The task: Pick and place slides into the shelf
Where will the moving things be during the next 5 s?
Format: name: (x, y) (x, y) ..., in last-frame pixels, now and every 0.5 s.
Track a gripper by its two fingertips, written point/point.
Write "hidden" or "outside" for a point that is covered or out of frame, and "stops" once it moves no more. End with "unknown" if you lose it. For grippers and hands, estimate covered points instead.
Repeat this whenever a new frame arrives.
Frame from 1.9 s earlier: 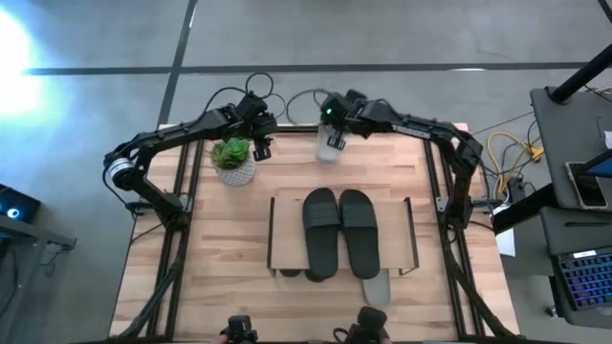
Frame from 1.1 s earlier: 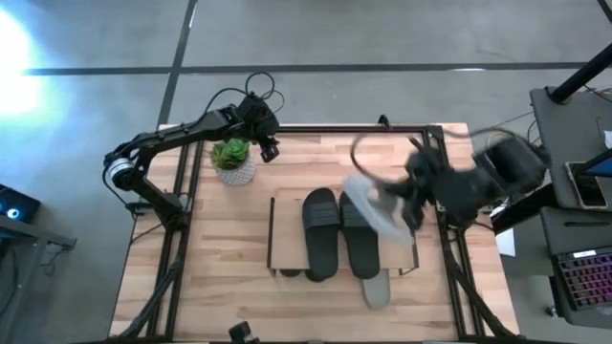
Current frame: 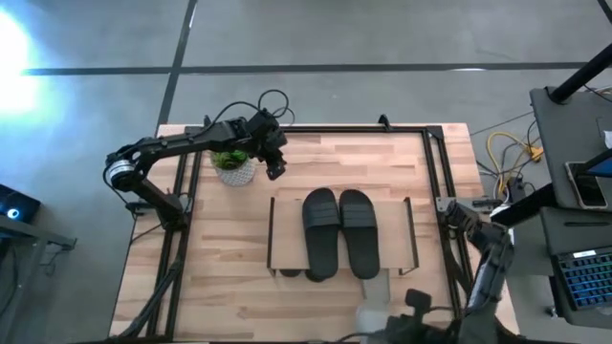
light gray slide sandal: (372, 341) (344, 327) (344, 311) (346, 299) stops
robot's left gripper: (282, 155)/(285, 162) (282, 157)/(284, 165) (279, 158)/(281, 166) (278, 154)/(280, 163) (272, 158)/(274, 167) (275, 164)/(276, 175) (278, 209)/(276, 215) (294, 290)/(294, 291) (294, 324)/(294, 324) outside outside
robot's right gripper: (388, 327)/(388, 327) (355, 314)/(355, 314) (349, 302)/(349, 302) (351, 287)/(353, 283) (354, 293)/(357, 286) (362, 309)/(367, 300) (396, 335)/(403, 331) (411, 342)/(411, 342) outside (413, 342)/(413, 342) (413, 341)/(413, 341)

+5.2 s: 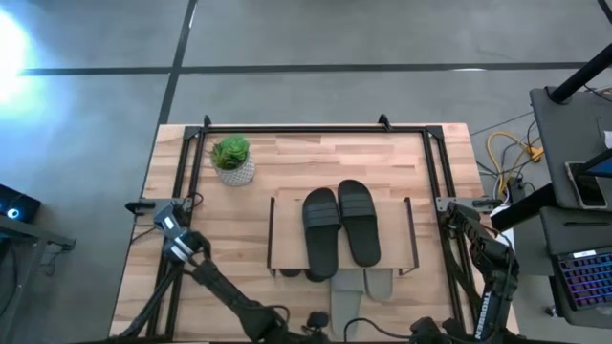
light gray slide sandal: (348, 297) (348, 297) (348, 296) (348, 295) (349, 285) (350, 268) stops
black slide sandal: (319, 245) (319, 245) (319, 245) (319, 245) (319, 245) hidden hidden hidden (322, 232) stops
robot's left gripper: outside (339, 342)/(339, 342) (343, 342)/(343, 342) (339, 339)/(339, 339) (335, 331)/(335, 331) (344, 309)/(344, 309) (340, 325)/(340, 325) (317, 302)/(317, 302) (327, 268)/(327, 268) (325, 284)/(325, 284) (315, 336)/(315, 336)
robot's right gripper: (412, 340)/(412, 340) (414, 341)/(414, 341) (412, 342)/(413, 342) outside outside outside outside (359, 337)/(360, 337) (369, 332)/(369, 332) (375, 333)/(375, 333) outside

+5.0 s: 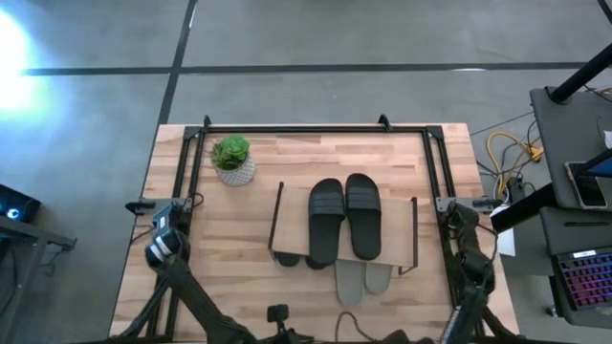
light gray slide sandal: (350, 267) (350, 267) (350, 267) (350, 258) (351, 246) stops
light gray slide sandal: (378, 255) (378, 255) (378, 255) (378, 252) (379, 247) (379, 247) (379, 247) (379, 244) stops
robot's left gripper: (315, 336)/(315, 336) (311, 342)/(311, 342) (289, 329)/(289, 329) (284, 331)/(284, 331) stops
robot's right gripper: outside (365, 337)/(365, 337) (354, 321)/(354, 321) (343, 298)/(343, 298) (339, 291)/(339, 291) (383, 320)/(383, 320) (373, 293)/(373, 293) (386, 282)/(386, 282) (375, 315)/(376, 315) outside (346, 301)/(346, 301)

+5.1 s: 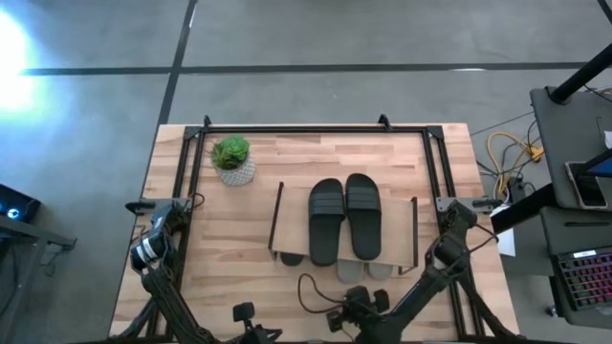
robot's left gripper: (282, 331)/(282, 331) (281, 330)/(281, 330) (282, 334)/(282, 334) (290, 337)/(290, 337) (283, 253)/(283, 253) (297, 134)/(297, 134) (305, 125)/(305, 125) (316, 131)/(316, 131) (321, 154)/(321, 154) (326, 168)/(326, 168) (321, 178)/(321, 178)
robot's right gripper: (345, 296)/(345, 296) (348, 278)/(348, 278) (349, 277)/(350, 276) (362, 330)/(362, 330) (360, 328)/(360, 328) (339, 266)/(339, 266) (367, 218)/(367, 218) (373, 214)/(373, 214) (372, 208)/(372, 208) (373, 211)/(373, 211) (374, 215)/(374, 215)

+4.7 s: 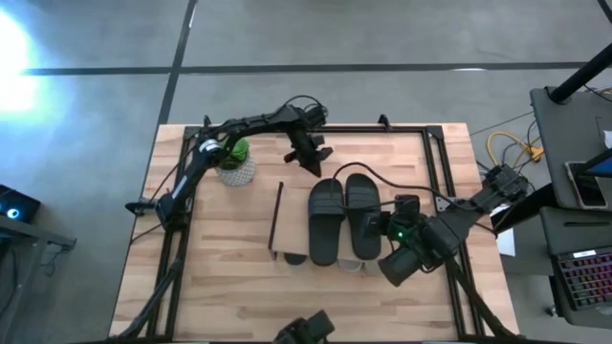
robot's left gripper: (319, 175)/(319, 175) (324, 184)/(324, 184) (327, 190)/(327, 190) (331, 191)/(331, 191) (332, 190)/(332, 190) (329, 193)/(329, 193) (343, 190)/(343, 190) (326, 185)/(326, 185) (321, 183)/(321, 183) (323, 197)/(323, 197) (306, 176)/(306, 176)
robot's right gripper: (373, 212)/(374, 212) (375, 216)/(375, 216) (375, 216)/(375, 216) (376, 232)/(376, 232) (418, 313)/(418, 313) outside outside outside outside outside outside

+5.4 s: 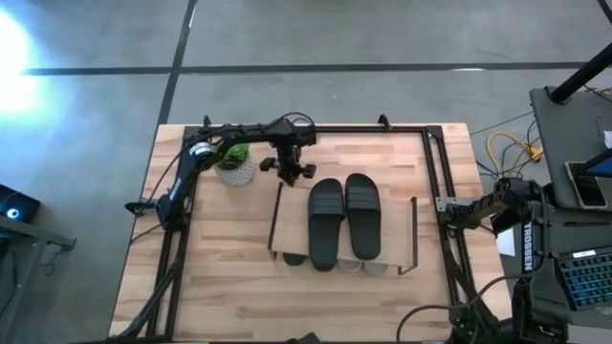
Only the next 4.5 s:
robot's left gripper: (292, 183)/(292, 183) (292, 191)/(292, 191) (290, 186)/(290, 186) (304, 137)/(304, 137) (322, 176)/(322, 176) (303, 254)/(303, 254) (295, 249)/(295, 249) (260, 199)/(260, 199) (239, 189)/(239, 189) (224, 199)/(224, 199)
robot's right gripper: outside outside outside (425, 336)/(425, 336) (391, 327)/(391, 327) (352, 326)/(352, 326) (388, 241)/(388, 241) (408, 212)/(408, 212) (424, 206)/(423, 206) (409, 214)/(409, 213)

